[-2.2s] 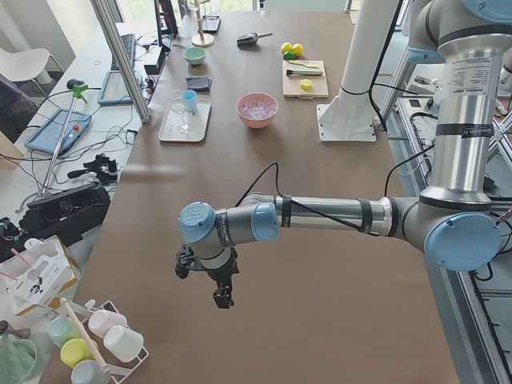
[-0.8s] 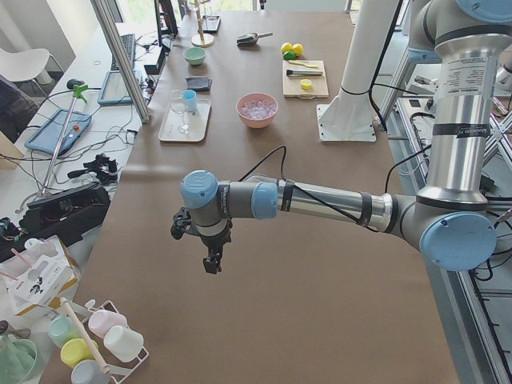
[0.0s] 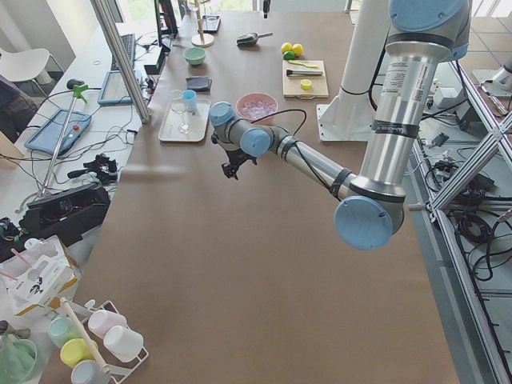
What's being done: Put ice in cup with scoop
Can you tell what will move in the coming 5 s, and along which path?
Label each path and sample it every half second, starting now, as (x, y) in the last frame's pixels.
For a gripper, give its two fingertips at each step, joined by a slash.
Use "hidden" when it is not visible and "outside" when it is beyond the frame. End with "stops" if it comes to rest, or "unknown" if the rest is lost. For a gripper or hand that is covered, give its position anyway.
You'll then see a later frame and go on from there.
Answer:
metal scoop: (251, 38) (251, 38) (251, 38) (251, 38) (251, 38) (251, 38) (251, 38) (250, 37) (248, 35) (242, 33) (239, 33)
robot's left gripper: (237, 178)/(254, 164) (245, 160)/(264, 152) (249, 145)/(268, 142) (254, 136)/(273, 136) (253, 135)/(271, 136) (249, 134)/(267, 135) (247, 131)/(265, 132) stops
robot's right gripper: (266, 22)/(268, 16) (267, 26)/(270, 21) (269, 31)/(271, 25) (270, 37)/(271, 30) (269, 41)/(269, 35) (267, 43)/(267, 37) (267, 43)/(267, 39) (267, 43)/(267, 41) (265, 39)/(265, 38) (259, 35)/(259, 34) (257, 34)/(256, 33)

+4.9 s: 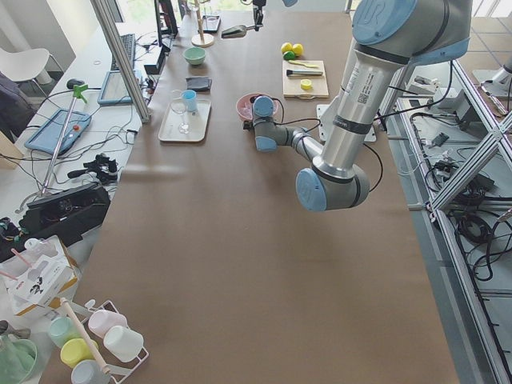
metal scoop: (238, 31) (239, 39) (240, 48) (242, 56) (250, 63) (256, 66) (258, 69) (255, 74) (257, 81) (259, 86) (258, 90)
robot's right gripper: (257, 34)/(257, 33) (259, 36)/(258, 35) (259, 45)/(258, 44) (258, 47)/(256, 46) (265, 50)/(262, 49) (270, 48)/(266, 47) (266, 49)/(262, 48) (261, 52)/(257, 52) (261, 58)/(257, 58) (263, 64)/(259, 64) (261, 69)/(257, 69)

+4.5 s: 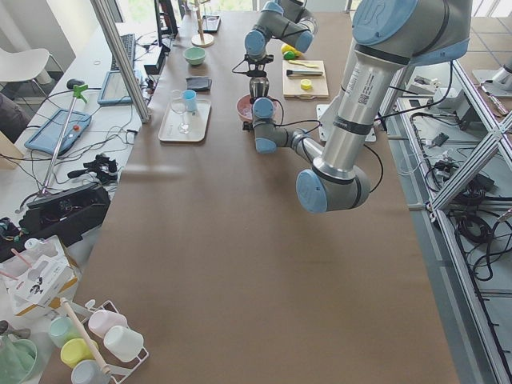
metal scoop: (259, 86) (259, 89) (258, 92) (255, 94) (252, 94) (250, 95) (249, 96) (249, 96) (250, 95) (248, 93) (247, 90)
clear ice cube: hidden hidden hidden hidden (233, 105) (232, 114) (230, 123) (230, 129) stops
robot's right gripper: (263, 64)/(259, 64) (261, 69)/(257, 69) (261, 74)/(257, 74) (260, 79)/(256, 78) (258, 80)/(255, 79) (257, 82)/(253, 81) (256, 86)/(252, 85) (258, 87)/(254, 86) (260, 83)/(256, 82) stops

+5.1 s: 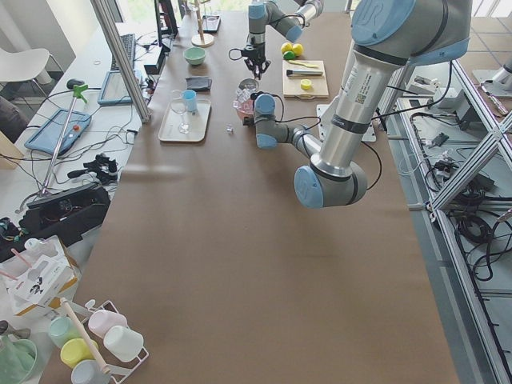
metal scoop: (247, 89) (245, 84) (231, 80) (216, 76) (202, 72) stops
robot's left gripper: (248, 125)/(266, 125) (249, 127)/(266, 127) (250, 133)/(268, 133) (251, 132)/(269, 132) (242, 133)/(261, 130) (217, 153)/(236, 146) (199, 181)/(217, 170) (192, 208)/(209, 192) (196, 241)/(208, 218) (202, 276)/(212, 248) (215, 291)/(221, 261)
robot's right gripper: (260, 81)/(256, 80) (258, 77)/(254, 76) (249, 70)/(246, 69) (231, 69)/(229, 68) (221, 71)/(219, 69) (221, 71)/(219, 70) (222, 70)/(220, 68) (223, 67)/(221, 66) (222, 65)/(220, 64) stops

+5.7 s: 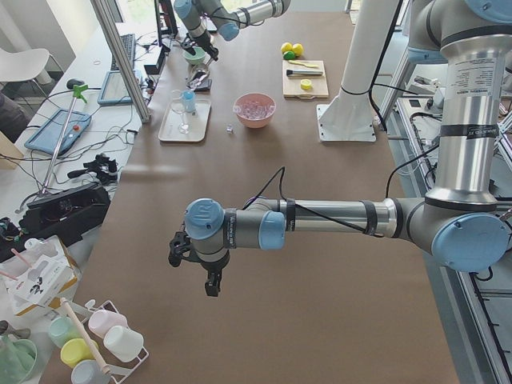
metal scoop: (199, 75) (198, 75) (211, 64) (224, 52) (237, 41) (247, 37) (249, 40) stops
robot's left gripper: (217, 289)/(222, 259) (217, 287)/(223, 257) (216, 272)/(223, 244) (224, 279)/(229, 250) (225, 285)/(229, 256) stops
robot's right gripper: (218, 62)/(215, 60) (217, 60)/(214, 58) (220, 57)/(218, 55) (241, 45)/(239, 43) (257, 42)/(257, 40) (267, 41)/(267, 40) (268, 45)/(268, 43) (268, 45)/(268, 44) (265, 40)/(266, 35) (266, 23)/(265, 18) (267, 17)/(267, 10)

